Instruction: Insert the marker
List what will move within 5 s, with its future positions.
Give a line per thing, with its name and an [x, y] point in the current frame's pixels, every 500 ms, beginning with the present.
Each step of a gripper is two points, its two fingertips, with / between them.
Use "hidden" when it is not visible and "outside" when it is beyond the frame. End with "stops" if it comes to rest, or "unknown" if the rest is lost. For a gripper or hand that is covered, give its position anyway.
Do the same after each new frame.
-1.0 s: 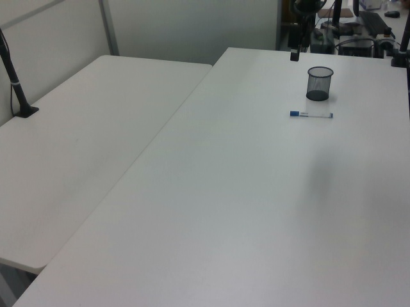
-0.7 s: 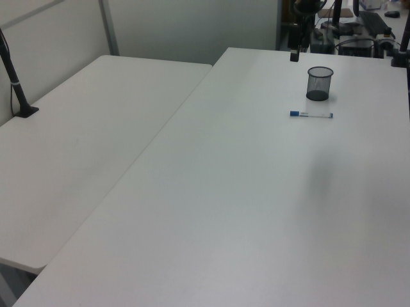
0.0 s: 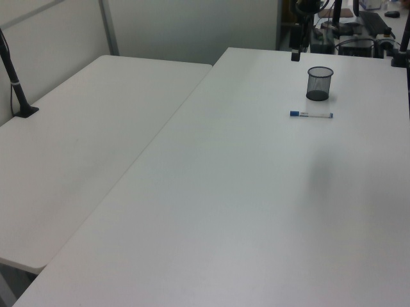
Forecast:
white marker with blue cap: [311, 114] [311, 114] [311, 114] [311, 114] [311, 114] [311, 115] [305, 96] [305, 66] [307, 47] [312, 55] [312, 67]
gripper: [304, 47]/[296, 60] [311, 46]/[306, 58] [306, 73]/[301, 85] [301, 98]/[298, 109] [299, 110]/[297, 116] [298, 113]/[297, 116] [291, 95]/[290, 97] [293, 58]/[291, 60] [296, 36]/[294, 39] [304, 48]/[302, 51] [303, 57]/[301, 60]

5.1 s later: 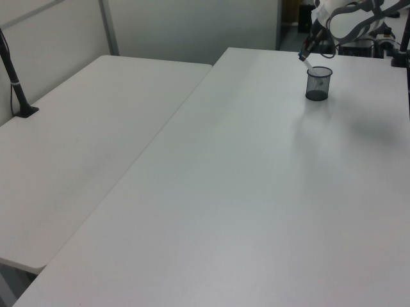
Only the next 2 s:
white marker with blue cap: [312, 69] [316, 79] stops
gripper: [304, 56]/[301, 60] [301, 54]/[291, 66] [275, 60]/[267, 72] [292, 54]/[288, 67] [303, 48]/[297, 60]

